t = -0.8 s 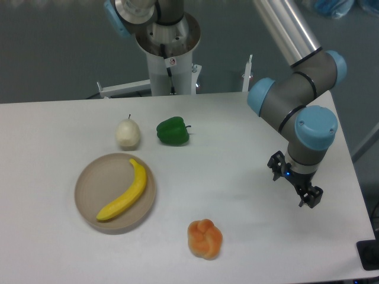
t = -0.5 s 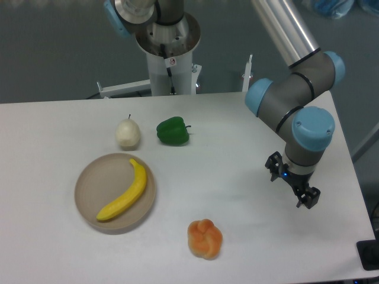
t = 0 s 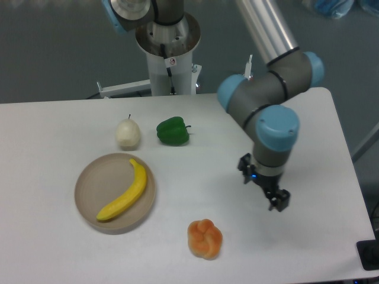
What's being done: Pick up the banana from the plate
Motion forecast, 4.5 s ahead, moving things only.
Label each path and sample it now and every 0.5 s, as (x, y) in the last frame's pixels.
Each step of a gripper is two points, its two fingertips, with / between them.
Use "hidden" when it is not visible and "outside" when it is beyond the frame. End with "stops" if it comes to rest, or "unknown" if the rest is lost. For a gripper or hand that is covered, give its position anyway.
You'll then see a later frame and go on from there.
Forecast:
yellow banana: (127, 193) (127, 193) (127, 193) (127, 193) (127, 193) (122, 196) (131, 201) (186, 195) (241, 190) (272, 188)
gripper: (269, 207)/(246, 183) (207, 204)/(182, 183) (156, 207)/(135, 184) (142, 207)/(120, 187) (134, 209)/(112, 190) (121, 205)/(120, 205) (128, 208)/(127, 208) (193, 210)/(191, 209) (247, 198)/(247, 198) (277, 197)/(277, 197)

